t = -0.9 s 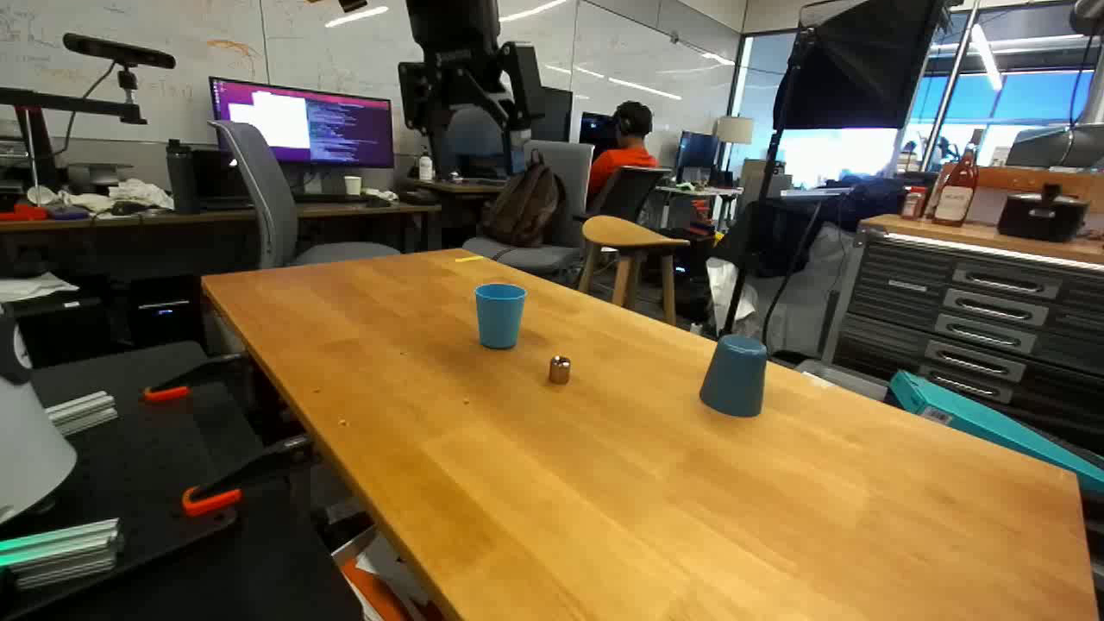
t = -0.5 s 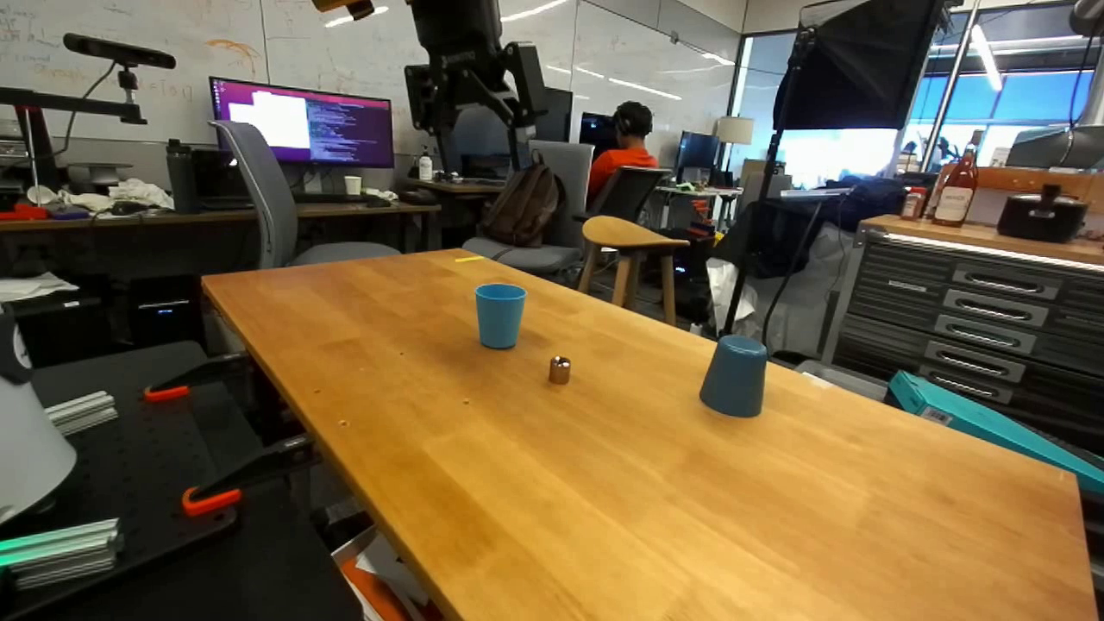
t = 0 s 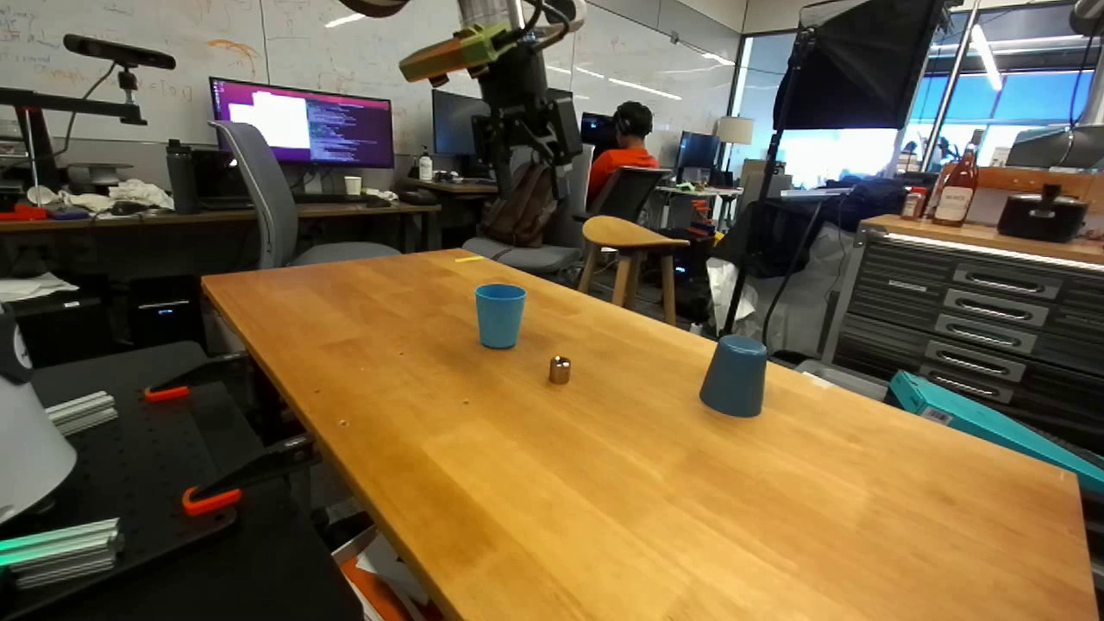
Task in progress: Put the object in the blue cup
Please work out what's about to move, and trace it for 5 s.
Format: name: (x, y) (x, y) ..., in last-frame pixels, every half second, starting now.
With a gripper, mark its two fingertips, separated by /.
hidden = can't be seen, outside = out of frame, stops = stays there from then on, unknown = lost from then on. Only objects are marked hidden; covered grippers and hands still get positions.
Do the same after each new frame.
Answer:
small metal cylinder: (559, 369) (559, 369) (559, 369) (559, 369) (559, 369) (559, 308) (559, 247) (528, 274) (512, 288) hidden hidden
gripper: (562, 199)/(511, 200) (601, 280)/(557, 271) (602, 338)/(561, 323) (585, 373)/(548, 355) (563, 380)/(546, 369) (570, 351)/(560, 343) (562, 259)/(553, 253) (529, 280)/(521, 273) (514, 300)/(506, 291) (521, 289)/(509, 278) (544, 208)/(526, 203)

